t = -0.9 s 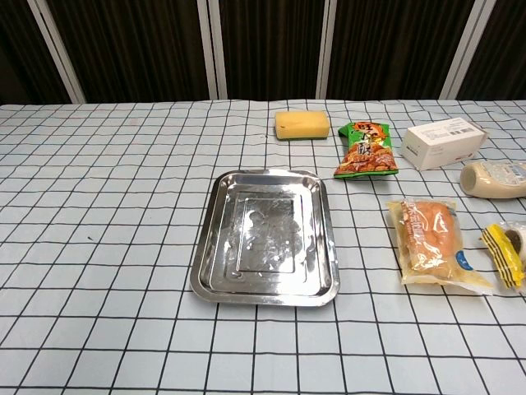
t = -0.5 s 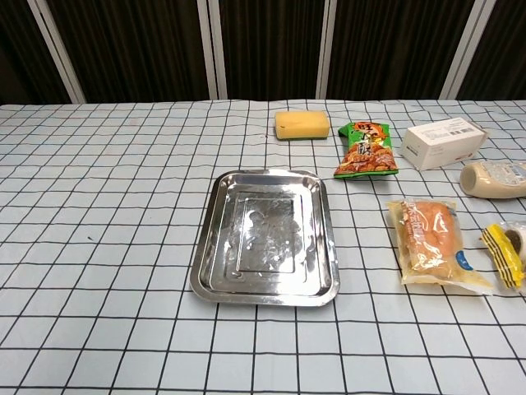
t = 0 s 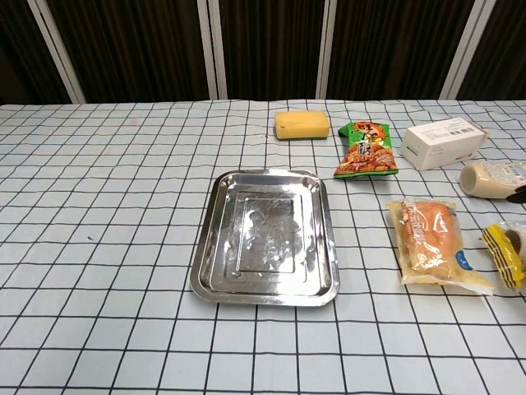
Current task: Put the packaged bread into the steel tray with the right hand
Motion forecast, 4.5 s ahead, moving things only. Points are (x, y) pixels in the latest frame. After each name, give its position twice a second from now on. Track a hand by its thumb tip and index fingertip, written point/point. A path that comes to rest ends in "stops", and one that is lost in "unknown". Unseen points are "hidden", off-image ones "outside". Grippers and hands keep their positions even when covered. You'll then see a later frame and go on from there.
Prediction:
packaged bread in clear yellow wrapper: (431, 244) (431, 244) (431, 244) (430, 242) (424, 237) (411, 231) (349, 209) (275, 199) (275, 214) (275, 214)
right robot hand: (524, 291)/(506, 198) (511, 292)/(451, 202) (477, 294)/(422, 208) (455, 291)/(404, 209) (436, 280)/(395, 211) (416, 260)/(387, 218) (355, 236)/(325, 193) (283, 222)/(254, 172) (319, 227)/(274, 140) (413, 221)/(367, 126)

